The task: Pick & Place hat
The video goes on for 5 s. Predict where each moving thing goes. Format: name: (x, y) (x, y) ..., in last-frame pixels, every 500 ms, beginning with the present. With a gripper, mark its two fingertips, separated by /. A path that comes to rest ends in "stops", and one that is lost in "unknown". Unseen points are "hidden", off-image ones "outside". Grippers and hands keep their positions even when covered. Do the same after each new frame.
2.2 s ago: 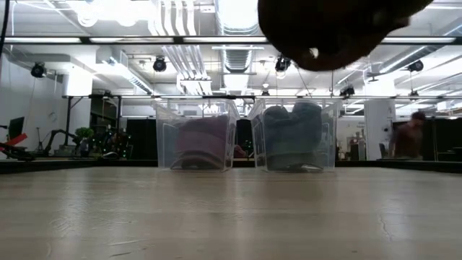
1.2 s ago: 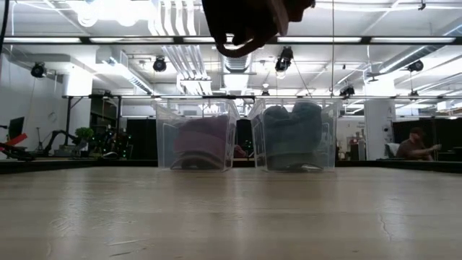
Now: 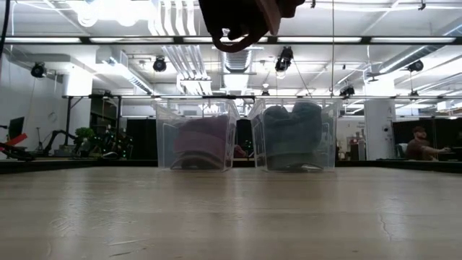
reddish-pink baseball cap: (246, 7) (246, 7) (238, 5) (232, 3) (215, 11) (189, 32) (203, 34) (206, 48) (202, 72) (213, 81) (214, 85)
robot's left gripper: outside outside outside outside outside outside outside (204, 24)/(204, 24) (198, 37)/(198, 37) (221, 52)/(221, 52) (219, 66)/(219, 66)
robot's right gripper: (279, 2)/(279, 2) (279, 2)/(279, 1) outside outside outside outside outside outside outside (320, 9)/(315, 8) (320, 9)/(315, 8)

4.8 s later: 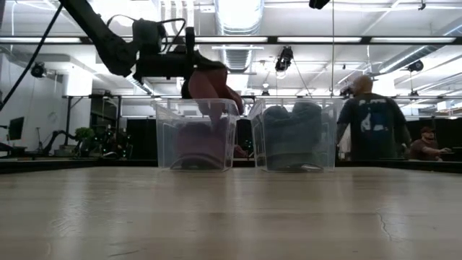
reddish-pink baseball cap: (213, 92) (216, 75) (210, 82) (212, 86) (211, 105) (209, 112) (208, 106) (203, 102) (196, 100) stops
robot's left gripper: (222, 65)/(222, 65) (216, 45)/(216, 45) (213, 53)/(213, 53) (217, 59)/(217, 59) (216, 79)/(216, 79) (215, 92)/(216, 88) (212, 80)/(213, 74) (196, 61)/(198, 56) (194, 70)/(196, 65) (190, 73)/(193, 69) (190, 75)/(193, 71)

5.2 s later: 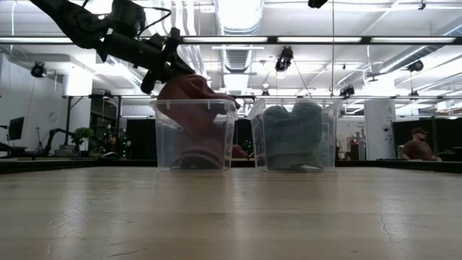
reddish-pink baseball cap: (194, 103) (190, 98) (184, 94) (187, 90) (197, 91) (196, 94) (196, 93) (195, 94) (186, 101) (191, 104) (191, 110)
robot's left gripper: (190, 75)/(193, 71) (187, 77)/(193, 70) (175, 53)/(183, 37) (193, 48)/(199, 30) (199, 78)/(207, 61) (188, 75)/(197, 57) (180, 30)/(185, 10) (211, 57)/(220, 40) (193, 89)/(206, 85) (205, 112)/(218, 108) (207, 123)/(220, 119)

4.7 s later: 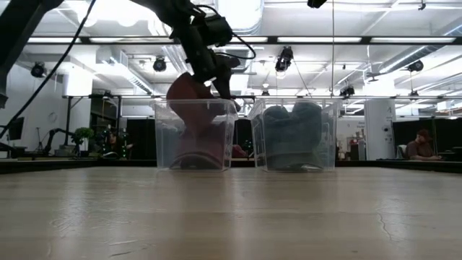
reddish-pink baseball cap: (196, 104) (187, 115) (192, 112) (195, 107) (195, 106) (196, 109) (196, 111) (197, 109) (197, 113) (198, 100) (195, 105)
clear plastic bin with pink and purple caps: (194, 134) (193, 134) (201, 134) (204, 134) (204, 134) (204, 134) (204, 134) (204, 134) (203, 134) (196, 134) (191, 134)
robot's left gripper: (214, 110)/(227, 104) (200, 132)/(213, 129) (205, 132)/(220, 128) (217, 99)/(231, 93) (195, 69)/(208, 63) (187, 101)/(199, 101) (194, 110)/(206, 109) (196, 103)/(208, 101) (194, 107)/(204, 105) (213, 94)/(213, 94) (213, 88)/(213, 88)

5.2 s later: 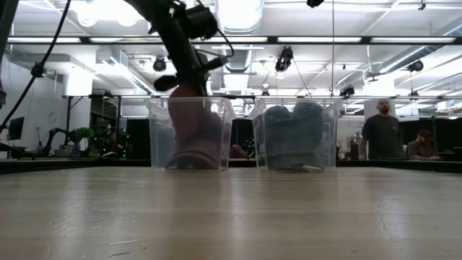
reddish-pink baseball cap: (193, 116) (193, 116) (193, 116) (195, 113) (195, 113) (189, 118) (189, 124) (190, 121) (190, 120) (193, 120) (206, 121)
clear plastic bin with pink and purple caps: (190, 134) (190, 134) (190, 134) (190, 134) (190, 134) (189, 134) (188, 134) (188, 134) (188, 134) (192, 134) (205, 134)
robot's left gripper: (205, 104)/(206, 104) (208, 109)/(209, 108) (208, 108)/(212, 106) (199, 100)/(215, 94) (213, 66)/(227, 54) (203, 97)/(218, 89) (214, 107)/(228, 93) (206, 56)/(218, 42) (153, 94)/(170, 90) (128, 114)/(147, 112) (142, 120)/(160, 114)
robot's right gripper: (317, 6)/(313, 7) (317, 6)/(313, 7) (317, 6)/(313, 7) (320, 6)/(316, 7) (320, 6)/(316, 7) (320, 6)/(316, 7) (320, 6)/(316, 7) (320, 6)/(316, 7) (322, 6)/(317, 7) (325, 6)/(321, 7) (328, 6)/(323, 8)

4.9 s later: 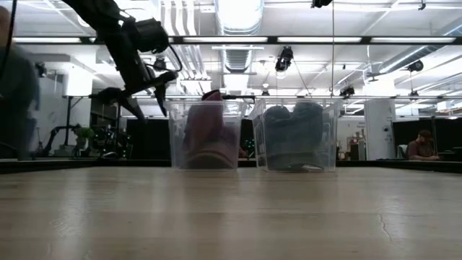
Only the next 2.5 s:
robot's left gripper: (146, 121)/(165, 115) (147, 66)/(161, 52) outside outside outside (100, 16)/outside
robot's right gripper: (326, 5)/(321, 7) outside outside (402, 9)/(398, 15) outside/(416, 3) (407, 1)/(398, 11)

